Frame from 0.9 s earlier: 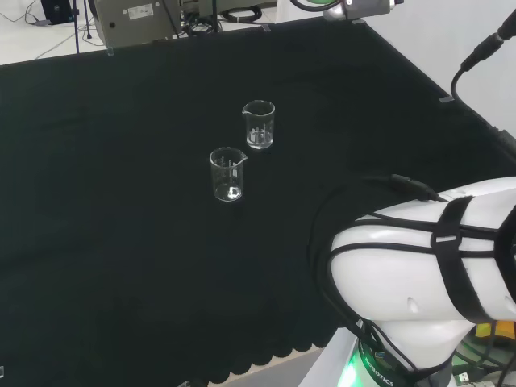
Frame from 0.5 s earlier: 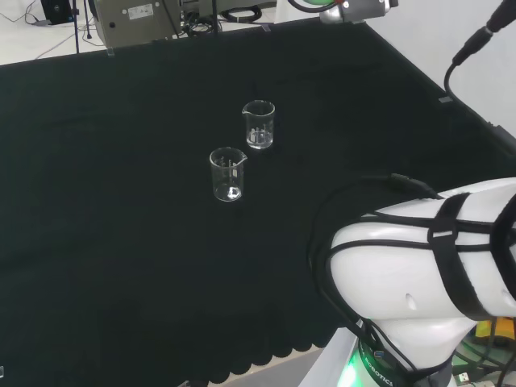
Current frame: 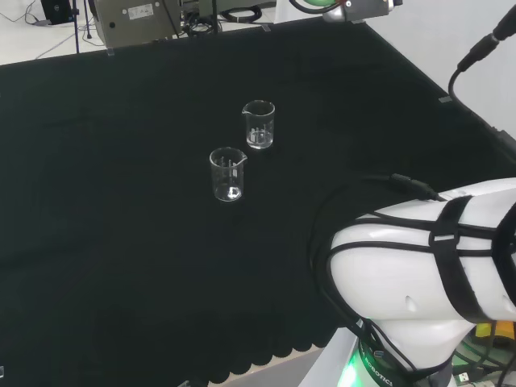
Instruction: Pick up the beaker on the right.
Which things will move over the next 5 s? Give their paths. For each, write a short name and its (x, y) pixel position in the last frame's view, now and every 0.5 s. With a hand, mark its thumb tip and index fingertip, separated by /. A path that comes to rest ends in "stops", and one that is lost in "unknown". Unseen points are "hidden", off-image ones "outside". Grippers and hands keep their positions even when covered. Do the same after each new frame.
black and white robot hand: outside outside (272, 30)/(281, 4) (276, 64)/(280, 26) (269, 74)/(272, 30) (270, 90)/(272, 53) (272, 106)/(272, 70) (268, 118)/(266, 83) (263, 123)/(261, 87) (260, 127)/(258, 90) (257, 127)/(253, 95)

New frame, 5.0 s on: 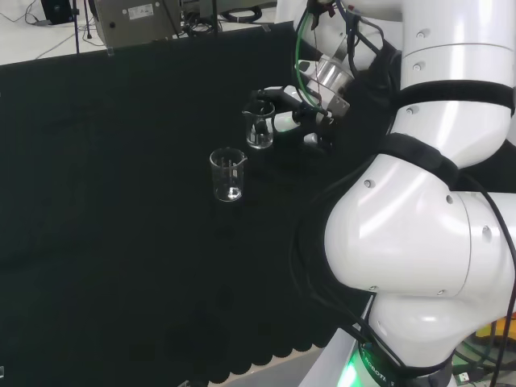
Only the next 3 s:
black and white robot hand: (257, 127)/(253, 95) (254, 127)/(253, 95) (251, 127)/(251, 95) (248, 128)/(248, 97) (247, 128)/(247, 100) (246, 127)/(245, 103) (245, 121)/(244, 100)

